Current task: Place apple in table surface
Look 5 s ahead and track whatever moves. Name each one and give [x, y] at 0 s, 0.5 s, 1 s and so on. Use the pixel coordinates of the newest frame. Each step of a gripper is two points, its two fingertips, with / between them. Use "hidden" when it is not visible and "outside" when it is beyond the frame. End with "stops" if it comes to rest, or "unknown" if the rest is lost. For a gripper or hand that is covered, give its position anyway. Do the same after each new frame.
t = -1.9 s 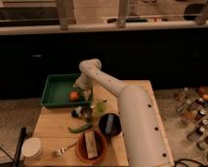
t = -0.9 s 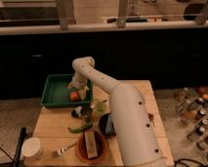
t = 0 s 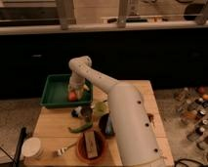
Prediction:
red apple: [73, 96] [72, 96] [70, 94] [68, 93] [63, 94] [54, 99] [51, 105] [50, 111] [52, 115] [53, 117] [54, 118]
robot's right gripper: [74, 97]/[73, 96] [72, 96]/[71, 95] [71, 94]/[70, 94] [68, 93]/[67, 93] [63, 94]/[62, 93] [54, 98]/[53, 98] [50, 105]/[48, 105] [49, 112]/[48, 112] [50, 116]/[49, 115] [58, 120]/[46, 117] [64, 121]/[43, 116]

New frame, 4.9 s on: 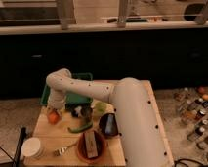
red apple: [54, 118] [57, 120] [60, 122] [64, 123] stops

